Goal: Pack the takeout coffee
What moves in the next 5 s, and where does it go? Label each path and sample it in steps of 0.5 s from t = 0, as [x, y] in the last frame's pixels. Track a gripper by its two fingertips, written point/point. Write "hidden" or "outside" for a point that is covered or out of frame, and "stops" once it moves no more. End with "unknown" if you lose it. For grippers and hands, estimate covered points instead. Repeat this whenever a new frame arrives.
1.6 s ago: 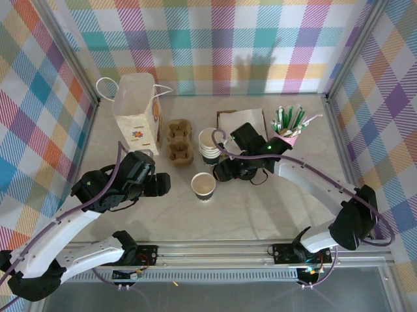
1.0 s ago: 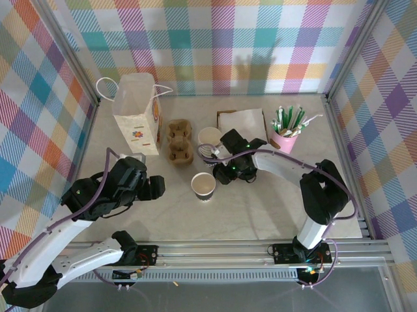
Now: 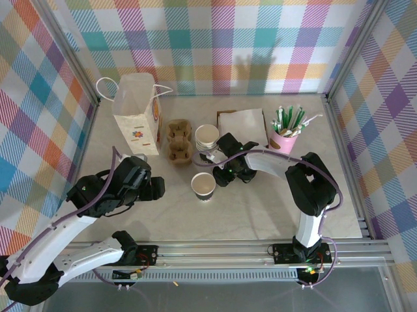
black plastic lid: hidden hidden hidden hidden hidden hidden hidden hidden [233, 144] [227, 124] [229, 116]
robot's left gripper: [137, 186]/[159, 184] [138, 185]/[160, 184] [137, 185]/[158, 184] [136, 184]/[158, 183] [136, 184]/[157, 183] [135, 184]/[157, 183] [135, 184]/[156, 183] [133, 180]/[155, 179] [136, 155]/[160, 158] [178, 111]/[200, 132] [203, 102]/[218, 130]
robot's right gripper: [219, 182]/[225, 174] [219, 184]/[224, 176] [222, 183]/[225, 178] [221, 181]/[224, 177] [219, 183]/[224, 177] [220, 182]/[224, 177] [222, 182]/[224, 180] [220, 176]/[221, 175] [225, 161]/[225, 160] [228, 128]/[228, 128] [235, 123]/[235, 123]

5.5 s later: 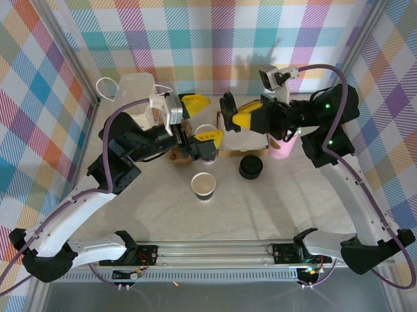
black plastic lid: [229, 112] [228, 111] [226, 111] [225, 110] [224, 109] [224, 108] [220, 110] [200, 125] [195, 141] [199, 158] [202, 175]
robot's left gripper: [210, 102]/[223, 131] [215, 103]/[228, 129] [219, 103]/[229, 126] [219, 103]/[229, 126] [219, 102]/[228, 123] [218, 101]/[228, 122] [217, 103]/[226, 121] [192, 115]/[204, 130] [184, 146]/[198, 154] [191, 162]/[206, 169] [195, 172]/[210, 180]
robot's right gripper: [235, 118]/[234, 118] [234, 116]/[233, 116] [230, 116]/[230, 116] [230, 116]/[230, 116] [229, 114]/[229, 114] [228, 116]/[228, 115] [230, 119]/[225, 113] [233, 117]/[233, 109] [240, 121]/[246, 114] [243, 125]/[251, 117] [244, 126]/[252, 118]

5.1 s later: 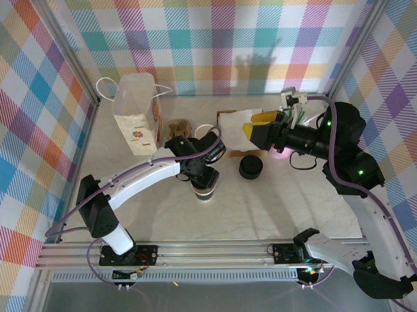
robot's left gripper: [195, 173]/[210, 181] [194, 172]/[210, 181] [193, 174]/[208, 183] [193, 176]/[209, 185] [194, 177]/[210, 186] [194, 177]/[210, 186] [193, 177]/[211, 186] [193, 174]/[213, 185] [173, 168]/[190, 171] [166, 187]/[173, 183] [180, 184]/[182, 183]
robot's right gripper: [244, 126]/[252, 119] [244, 127]/[252, 119] [244, 127]/[252, 119] [244, 127]/[252, 119] [241, 127]/[249, 119] [242, 127]/[249, 119] [242, 127]/[249, 119] [242, 127]/[249, 119] [237, 135]/[244, 132] [225, 178]/[231, 178] [221, 180]/[229, 181]

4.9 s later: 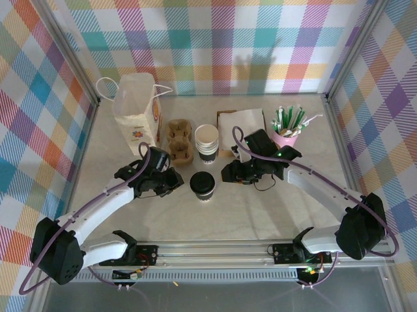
robot's left gripper: [179, 185]/[181, 183] [184, 184]/[186, 182] [185, 185]/[187, 183] [186, 184]/[188, 182] [182, 184]/[187, 180] [186, 184]/[192, 179] [187, 184]/[193, 179] [186, 186]/[192, 181] [185, 182]/[191, 177] [184, 179]/[190, 175] [192, 182]/[200, 178]
robot's right gripper: [221, 180]/[229, 181] [221, 180]/[229, 181] [221, 180]/[229, 181] [221, 180]/[229, 181] [218, 178]/[224, 179] [214, 179]/[220, 180] [214, 181]/[217, 182] [213, 183]/[216, 184] [214, 183]/[219, 184] [215, 181]/[220, 182] [214, 185]/[219, 185]

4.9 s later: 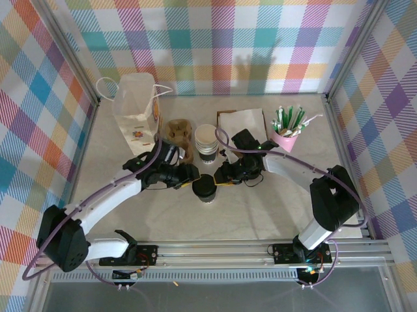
robot's left gripper: [191, 181]/[199, 177] [191, 186]/[199, 183] [187, 186]/[196, 183] [183, 184]/[192, 180] [182, 188]/[188, 185] [181, 193]/[187, 189] [182, 195]/[188, 191] [183, 191]/[189, 187] [184, 193]/[190, 189] stops

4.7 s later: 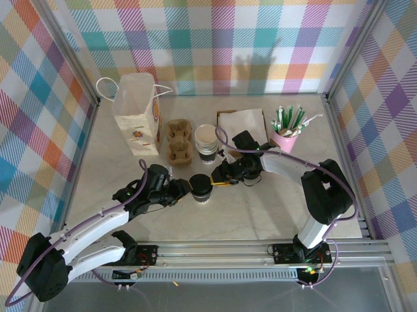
black plastic lid: [201, 185] [200, 185] [200, 185] [200, 184] [200, 183] [195, 184] [191, 186] [190, 186] [190, 187] [195, 187] [203, 187]
black and white paper cup: [201, 190] [201, 190] [201, 189] [201, 189] [201, 188] [195, 189] [191, 190] [191, 191] [191, 191] [196, 191] [204, 191]
robot's left gripper: [186, 194]/[191, 189] [187, 194]/[191, 190] [187, 193]/[191, 189] [185, 191]/[190, 186] [183, 189]/[188, 185] [180, 186]/[189, 182] [158, 192]/[167, 187] [143, 200]/[153, 194] [144, 201]/[154, 194] [154, 197]/[163, 191] [170, 193]/[178, 187]
robot's right gripper: [211, 184]/[216, 185] [211, 184]/[215, 185] [211, 184]/[215, 185] [211, 185]/[216, 185] [213, 186]/[219, 187] [211, 180]/[218, 179] [193, 185]/[201, 172] [189, 195]/[193, 176] [188, 193]/[192, 178] [190, 190]/[199, 177] [198, 188]/[213, 178]

